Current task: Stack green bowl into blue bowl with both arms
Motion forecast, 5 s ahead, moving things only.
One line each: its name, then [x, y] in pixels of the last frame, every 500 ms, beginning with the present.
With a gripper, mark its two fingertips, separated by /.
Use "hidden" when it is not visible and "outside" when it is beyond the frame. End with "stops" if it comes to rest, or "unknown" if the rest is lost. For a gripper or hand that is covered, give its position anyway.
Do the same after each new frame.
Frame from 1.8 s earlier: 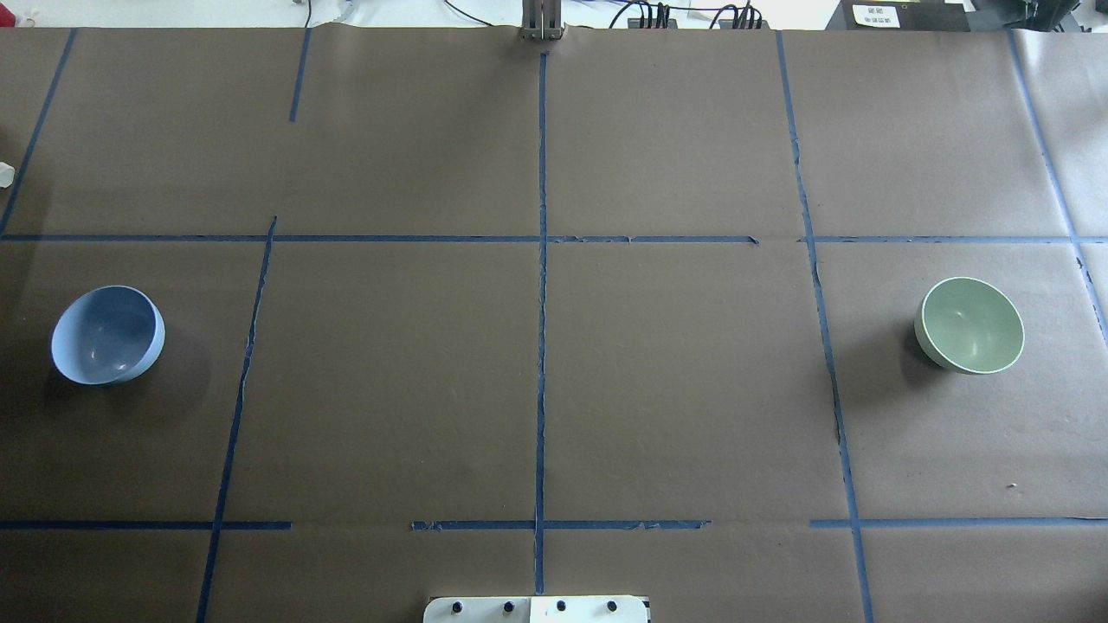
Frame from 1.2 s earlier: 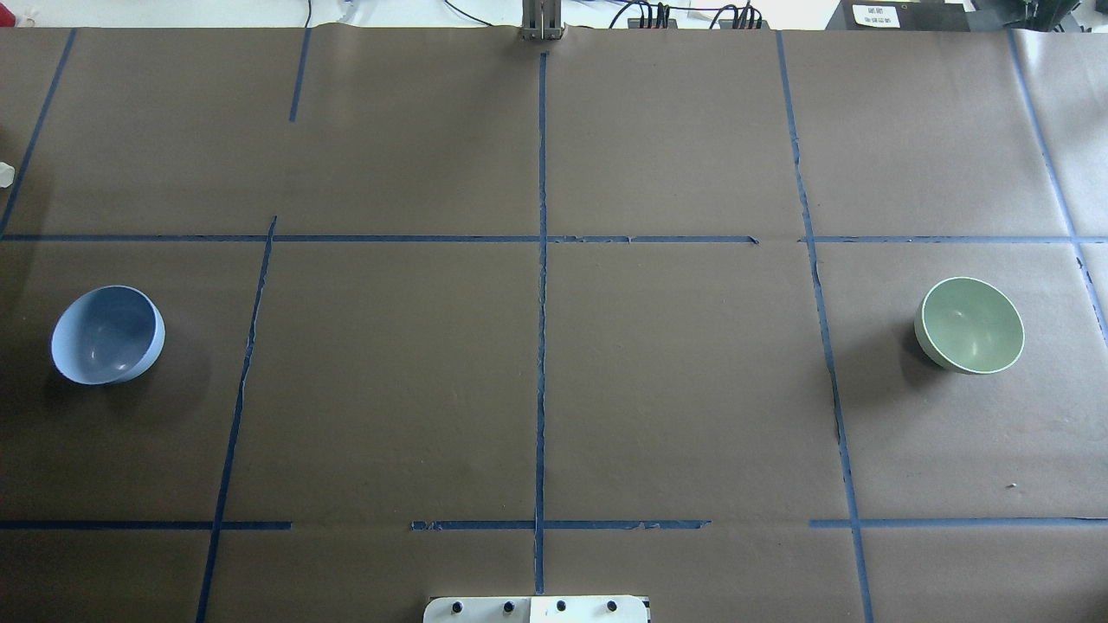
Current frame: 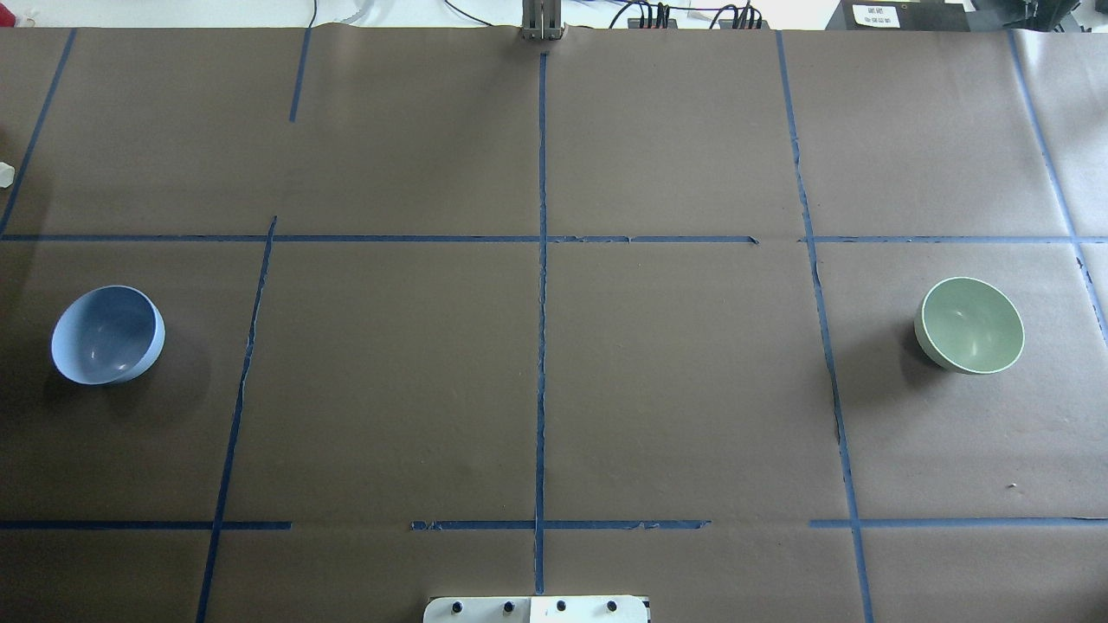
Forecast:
blue bowl: [107, 334] [107, 334] [107, 334] [107, 334] [107, 334] [109, 334] [170, 300] [277, 276] [408, 277] [540, 312] [537, 315]
robot's left gripper: outside outside outside/[9, 280] [19, 332]/[82, 317] [33, 354]/[95, 341] [65, 353]/[83, 349] [114, 334]/[117, 334] [280, 288]/[283, 286] [473, 326]/[476, 325] [497, 338]/[502, 336] [455, 340]/[513, 313]

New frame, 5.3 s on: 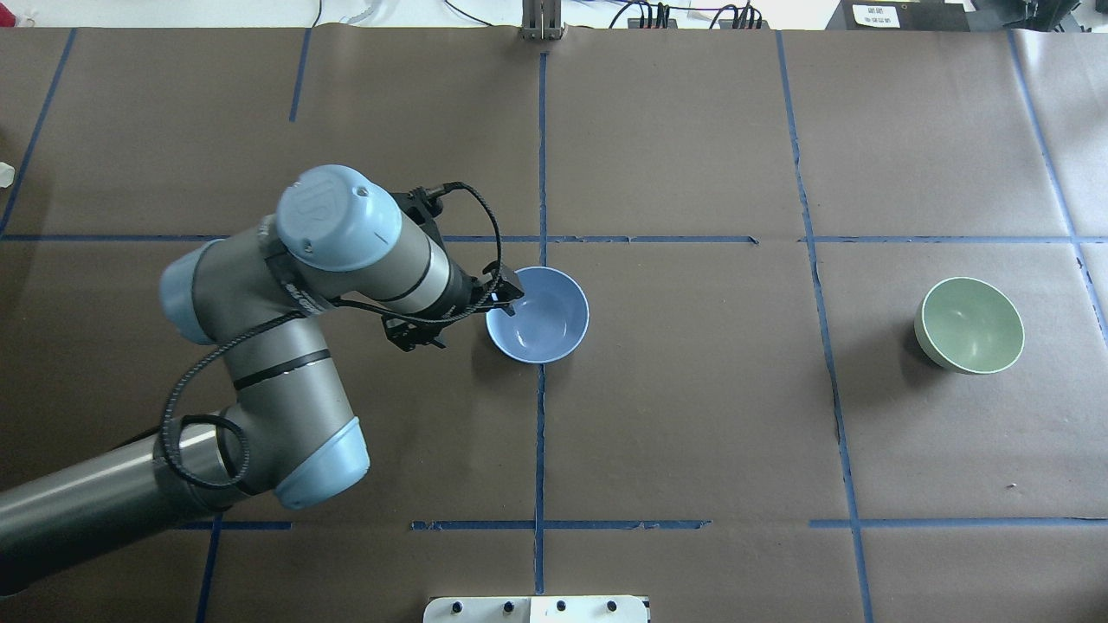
green bowl: [969, 325] [969, 325] [969, 325] [967, 325] [963, 330] [858, 290] [688, 229] [579, 243] [548, 264] [542, 278] [542, 308]
robot's left gripper: [404, 339]/[471, 309] [311, 334]/[388, 311] [276, 331]/[354, 307] [269, 332]/[347, 307] [269, 333]/[347, 309] [268, 334]/[345, 310] [230, 335]/[308, 317] [115, 308]/[197, 308] [32, 292]/[117, 297] outside/[69, 285] outside/[73, 280]
robot's right gripper: outside [1067, 279]/outside [990, 322]/[1046, 326] [968, 340]/[1016, 343] [981, 340]/[989, 340] [921, 298]/[924, 298] [717, 251]/[720, 253] [603, 273]/[606, 274] [580, 293]/[583, 294] [566, 290]/[593, 304] [578, 248]/[631, 278]

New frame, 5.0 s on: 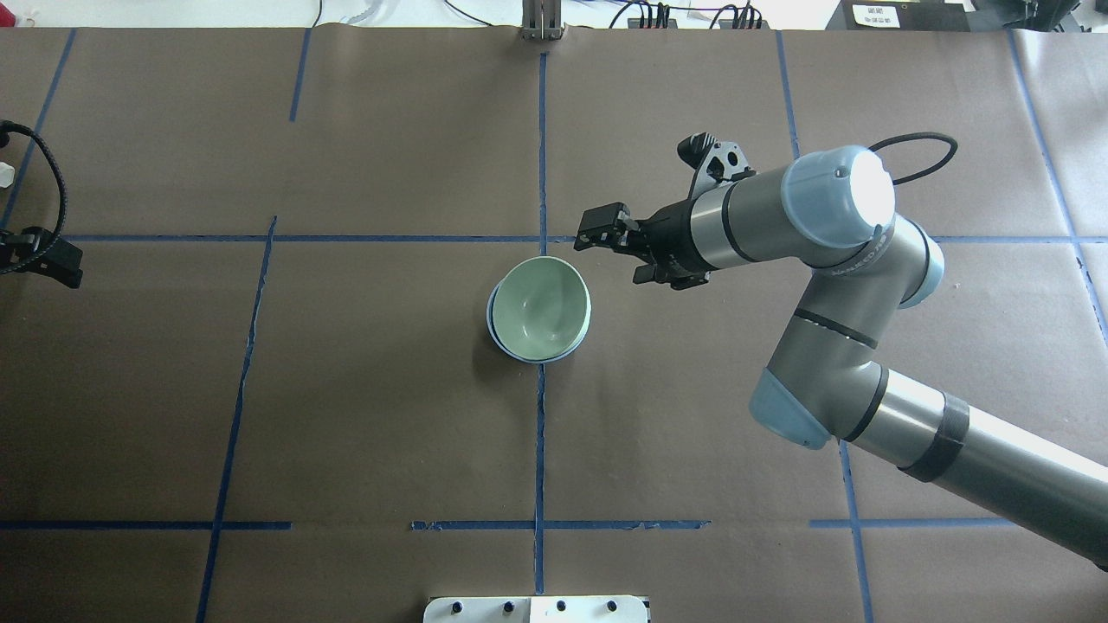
robot's left gripper: outside/[73, 280] outside/[36, 273] outside outside outside outside outside stops
robot's right gripper: [575, 251]/[629, 280] [654, 193]/[713, 215] [822, 163]/[876, 167] [1000, 203]/[1049, 192] outside outside outside outside outside stops

